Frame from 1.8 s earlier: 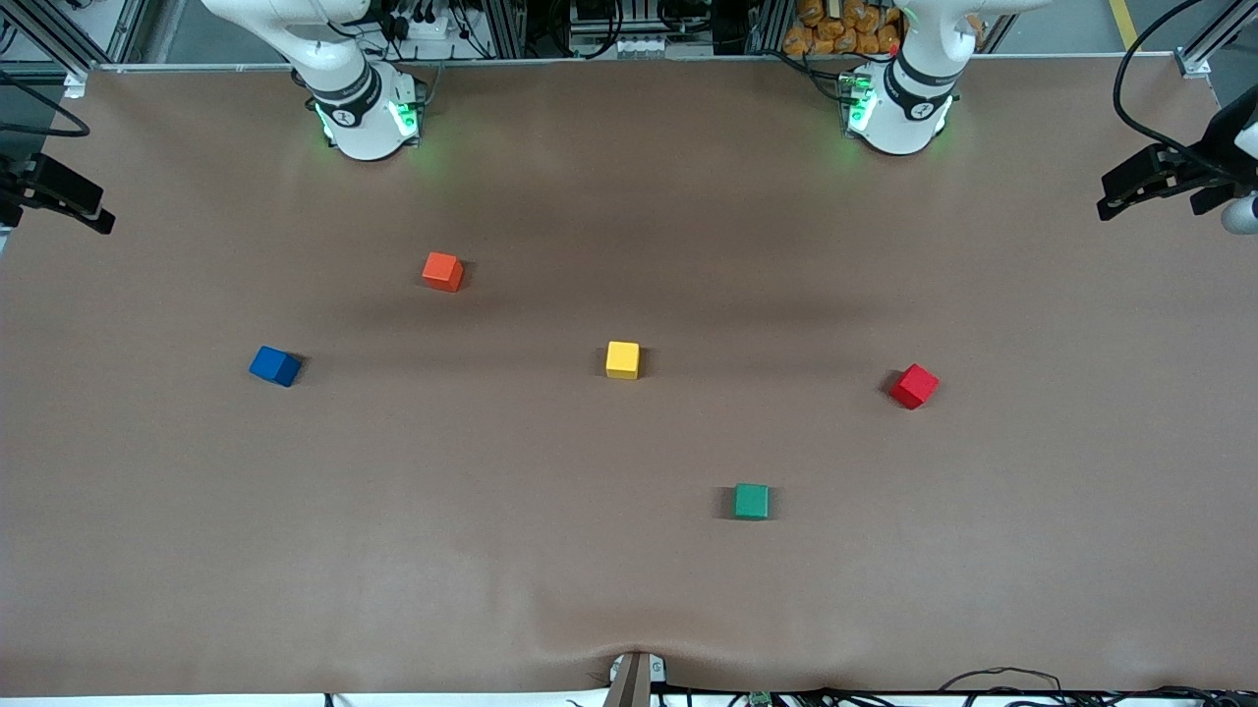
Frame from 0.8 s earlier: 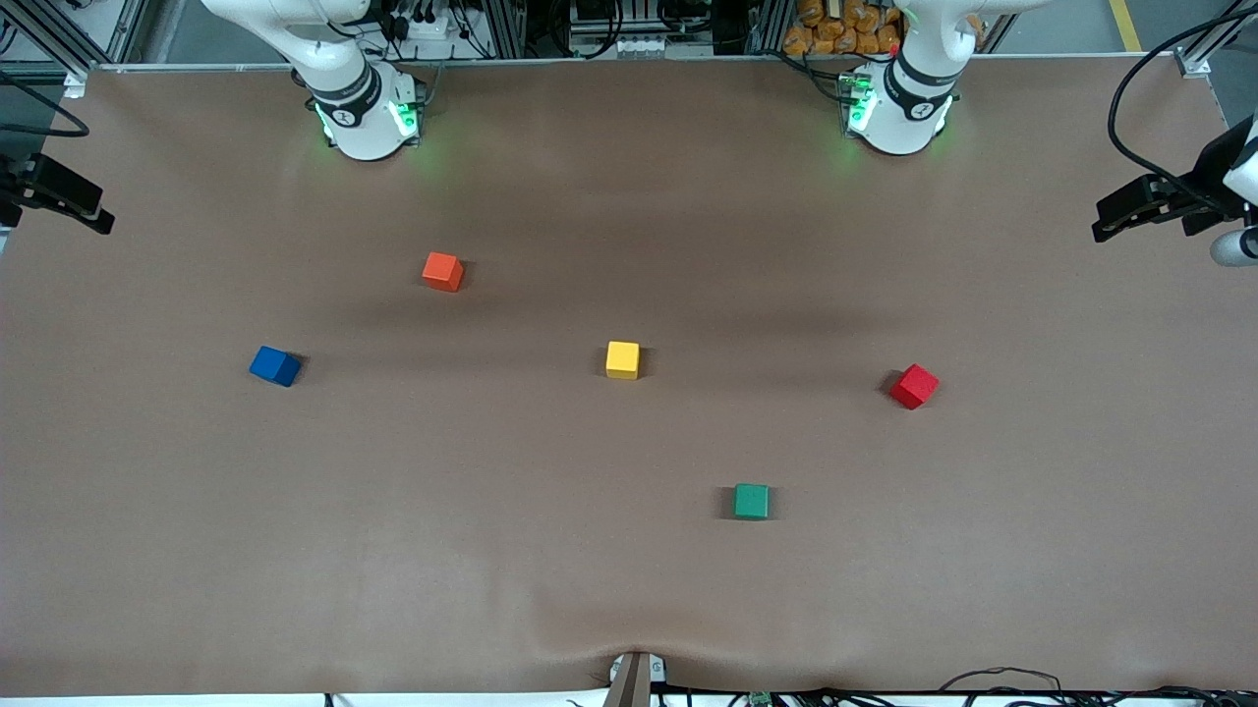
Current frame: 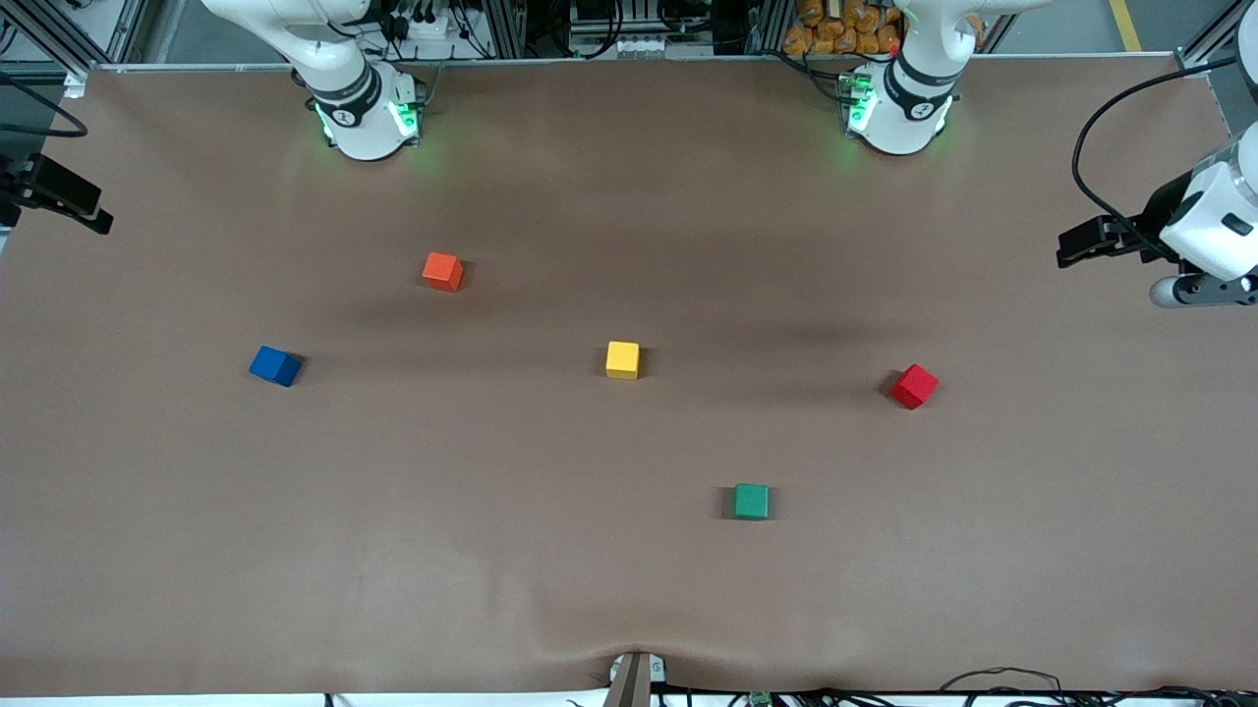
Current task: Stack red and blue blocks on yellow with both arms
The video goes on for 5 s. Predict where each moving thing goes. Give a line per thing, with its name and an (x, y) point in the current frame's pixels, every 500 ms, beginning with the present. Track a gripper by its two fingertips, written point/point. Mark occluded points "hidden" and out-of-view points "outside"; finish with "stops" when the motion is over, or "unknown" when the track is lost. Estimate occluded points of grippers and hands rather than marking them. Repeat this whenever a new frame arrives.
robot's left gripper: (1065, 264)/(1142, 258) (1043, 307)/(1112, 290) (1008, 343)/(1065, 311) (970, 370)/(1020, 335) (957, 373)/(1002, 338) (948, 374)/(992, 339) (935, 380)/(977, 346) (925, 390)/(963, 357) (908, 402)/(944, 369) stops

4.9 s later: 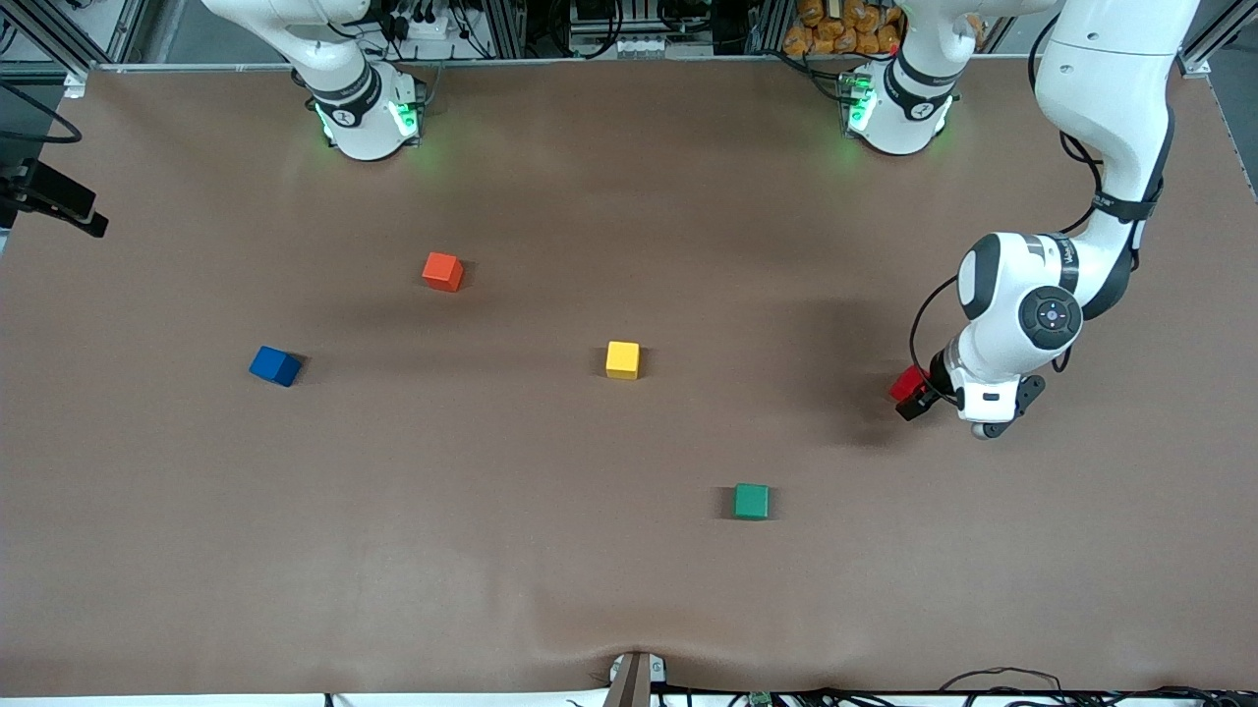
red block: (914, 387) (914, 387) (914, 387) (914, 387) (914, 387) (911, 390) (907, 395) (902, 399) (898, 402) stops
robot's left gripper: (906, 408)/(940, 374) (906, 409)/(938, 373) (907, 407)/(938, 371) (905, 406)/(935, 369) (899, 401)/(923, 374) (898, 400)/(916, 379) (896, 405)/(914, 384) (891, 409)/(909, 389) stops
robot's right gripper: (17, 221)/(102, 229) (17, 221)/(102, 229) (18, 222)/(103, 230) (20, 223)/(105, 230) (20, 223)/(103, 231) (21, 225)/(104, 233) (26, 229)/(108, 237) (26, 230)/(108, 238) (33, 238)/(114, 246) stops

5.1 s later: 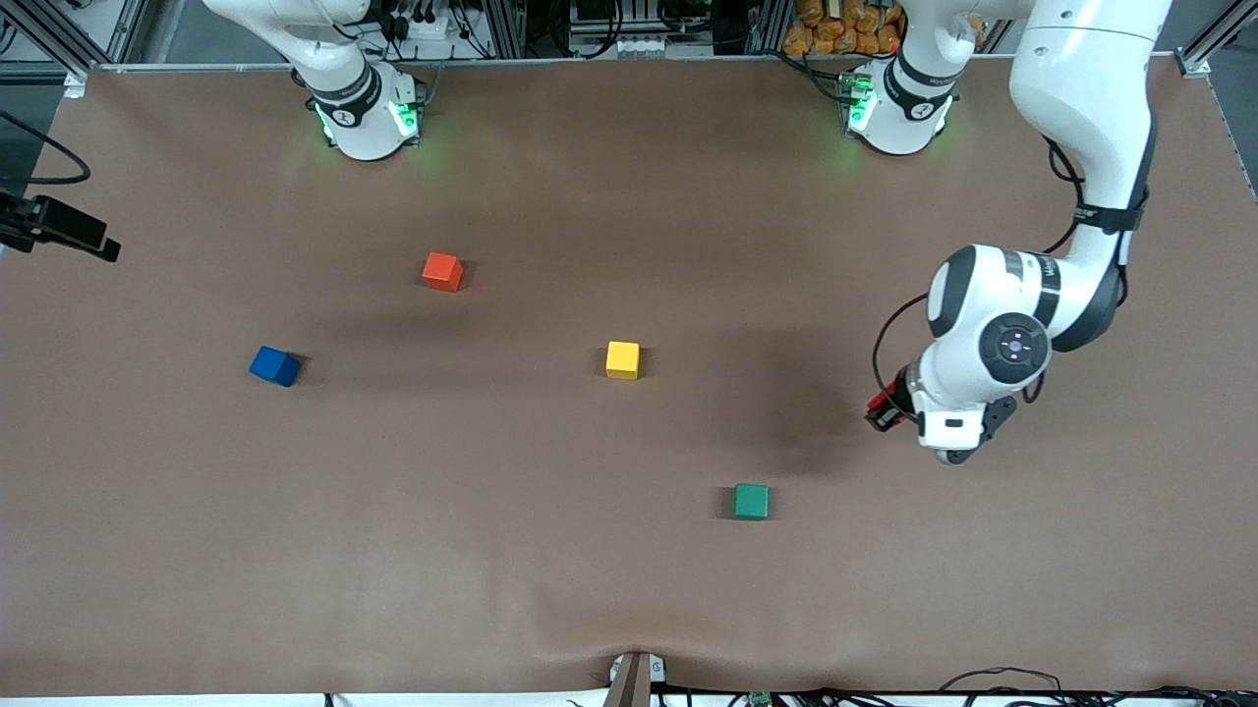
red block: (890, 405) (820, 393) (747, 379) (672, 357) (634, 349) (625, 347) stops
robot's left gripper: (877, 414)/(899, 392) (824, 407)/(849, 388) (733, 383)/(764, 370) (647, 370)/(679, 364) (610, 358)/(641, 360) (603, 351)/(634, 354) (606, 348)/(636, 351) (609, 347)/(639, 350) (610, 348)/(641, 350) (599, 346)/(650, 350) (595, 343)/(649, 347)
robot's right gripper: (36, 245)/(115, 253) (36, 245)/(114, 254) (38, 247)/(116, 256) (38, 248)/(116, 256) (52, 258)/(128, 267) (78, 280)/(149, 289) (90, 281)/(157, 292) (123, 298)/(185, 310) (143, 314)/(201, 327) (188, 341)/(241, 352) (221, 359)/(271, 366)

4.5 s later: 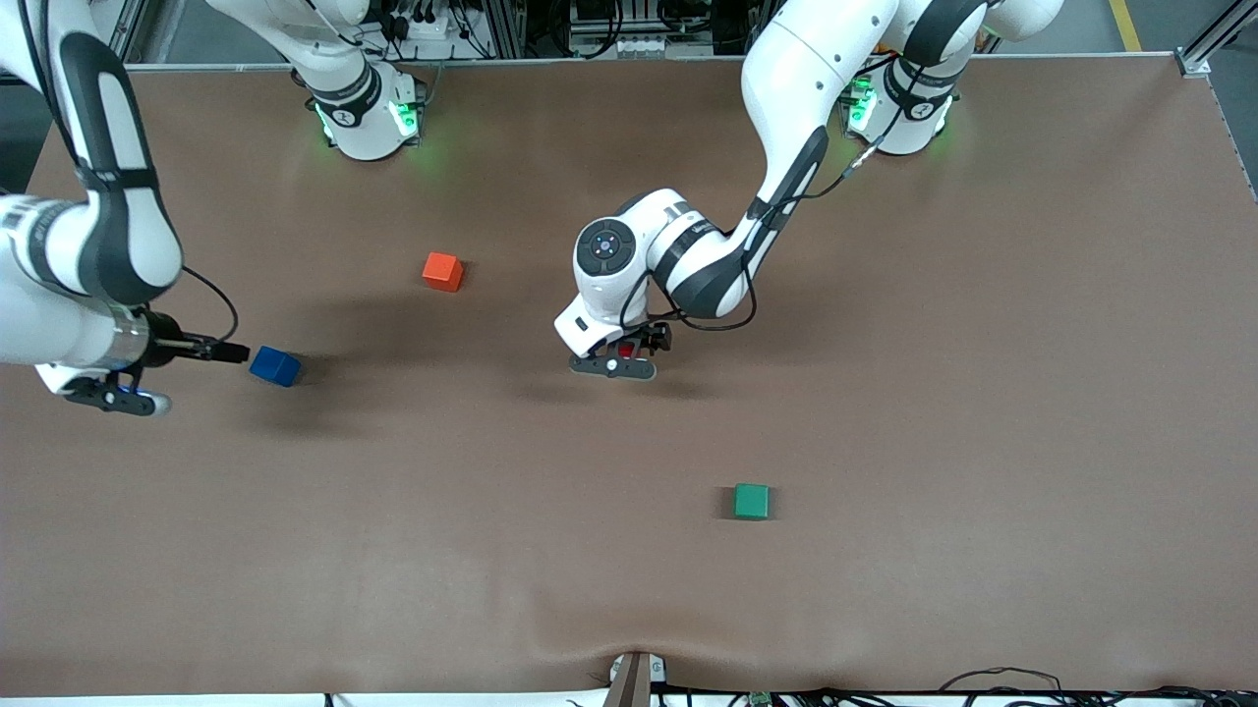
blue block: (275, 365) (275, 365) (275, 365) (275, 365) (276, 365) (278, 364) (278, 361) (287, 356) (326, 345) (410, 327) (530, 325)
robot's left gripper: (599, 346)/(650, 350) (595, 343)/(649, 347) (642, 337)/(706, 334) (813, 365)/(884, 354) (973, 323)/(1053, 315) (1025, 254)/(1109, 246) (1063, 252)/(1146, 239) (1101, 238)/(1182, 221) (1096, 222)/(1176, 205) (1101, 228)/(1181, 211) (1093, 235)/(1173, 219)
robot's right gripper: (189, 342)/(242, 353) (222, 360)/(271, 366) (242, 358)/(288, 365) (246, 357)/(290, 365) (257, 358)/(286, 364) (259, 358)/(285, 364) (261, 355)/(288, 359) (260, 353)/(289, 355) (302, 337)/(335, 334) (397, 316)/(432, 313) (517, 313)/(552, 315)

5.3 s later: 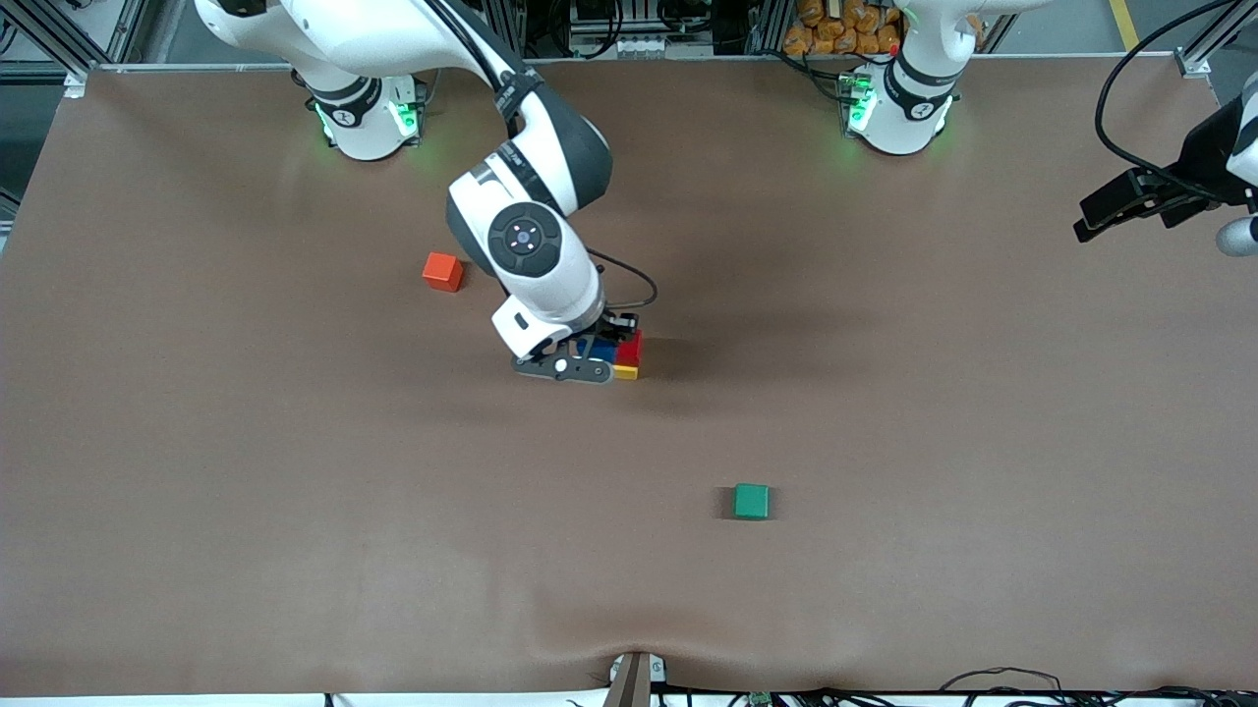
robot's left gripper: (1084, 238)/(1165, 223) (1055, 236)/(1137, 225) (1052, 236)/(1133, 226) (1042, 234)/(1124, 225) (1032, 234)/(1114, 226) (1015, 254)/(1094, 247) (1013, 269)/(1093, 263) (1009, 288)/(1088, 281) (1005, 291)/(1083, 285) (1005, 289)/(1085, 284) (1013, 279)/(1093, 274)
robot's right gripper: (580, 336)/(614, 339) (595, 332)/(628, 337) (609, 327)/(640, 333) (611, 329)/(643, 334) (610, 330)/(642, 335) (603, 328)/(647, 336) (580, 320)/(635, 331) (491, 320)/(553, 341) (329, 286)/(399, 310) (152, 278)/(231, 298) (57, 228)/(138, 245)

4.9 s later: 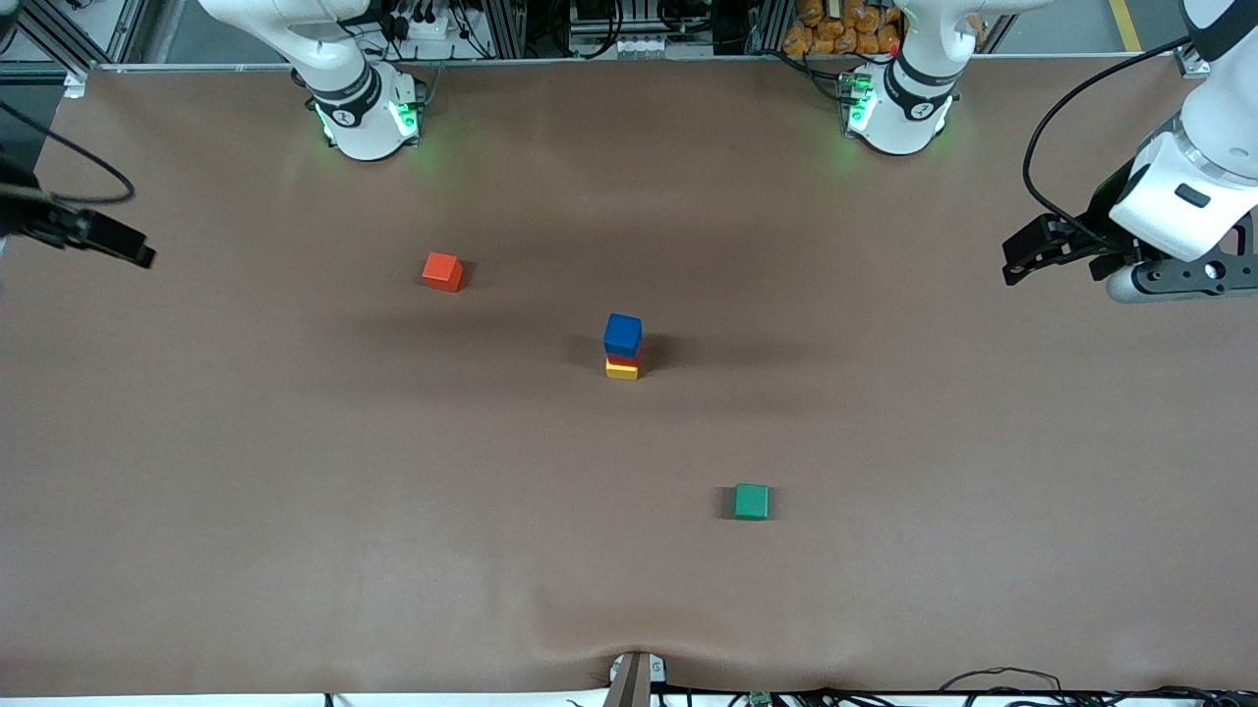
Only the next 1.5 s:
robot's left gripper: (1013, 281)/(1094, 276) (1020, 271)/(1101, 267) (1033, 247)/(1117, 245) (1052, 240)/(1138, 238)
robot's right gripper: (73, 243)/(152, 261) (74, 214)/(153, 228) (41, 231)/(126, 233) (21, 231)/(110, 233)

